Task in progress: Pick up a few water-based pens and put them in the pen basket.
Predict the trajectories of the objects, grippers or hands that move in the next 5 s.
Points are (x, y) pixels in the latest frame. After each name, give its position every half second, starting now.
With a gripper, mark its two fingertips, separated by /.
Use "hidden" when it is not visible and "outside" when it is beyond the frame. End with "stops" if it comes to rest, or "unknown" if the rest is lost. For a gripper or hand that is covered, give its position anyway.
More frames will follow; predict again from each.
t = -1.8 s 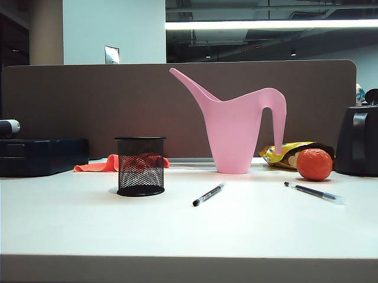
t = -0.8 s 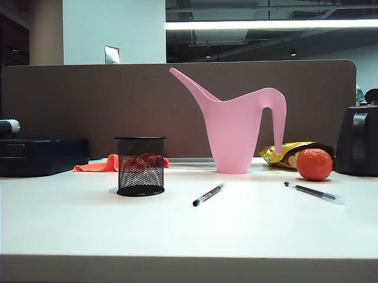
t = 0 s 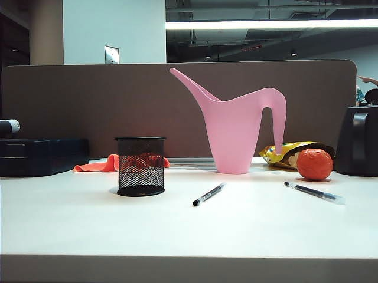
black pen with clear cap: (314, 193) (314, 193) (314, 193) (314, 192) (296, 158) (251, 101) (193, 72) (159, 82) (150, 99) (139, 140) (139, 158)
robot's right gripper: outside (323, 102)/(350, 110) (286, 162)/(310, 164) (292, 187)/(307, 189) (296, 177)/(297, 178) (242, 85)/(243, 86) (180, 47)/(182, 48) (160, 64)/(161, 64) (146, 90)/(147, 91) (141, 89)/(149, 95) (158, 76)/(162, 79)

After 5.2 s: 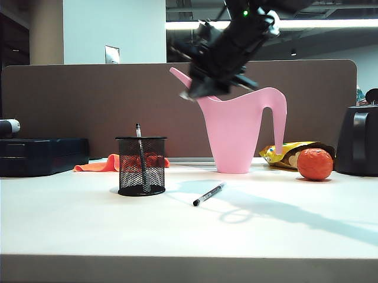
black pen with white label: (209, 194) (209, 194) (209, 194) (211, 193) (218, 187) (206, 142) (170, 99) (152, 102) (143, 137) (140, 157) (140, 157)
robot's right gripper: (188, 96)/(192, 97) (201, 149)/(224, 153) (205, 187)/(233, 189) (213, 191)/(227, 192) (216, 192)/(218, 192) (199, 137)/(201, 137) (165, 76)/(166, 77) (147, 88)/(148, 89) (140, 94)/(147, 99) (146, 92)/(147, 93) (204, 71)/(204, 71)

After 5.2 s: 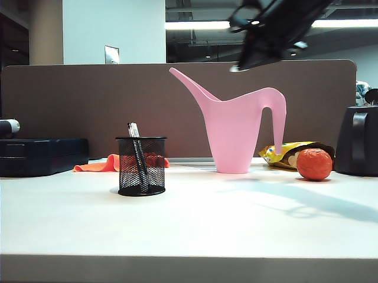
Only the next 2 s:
robot's right gripper: (236, 67)/(236, 67) (335, 30)/(336, 30) outside outside outside

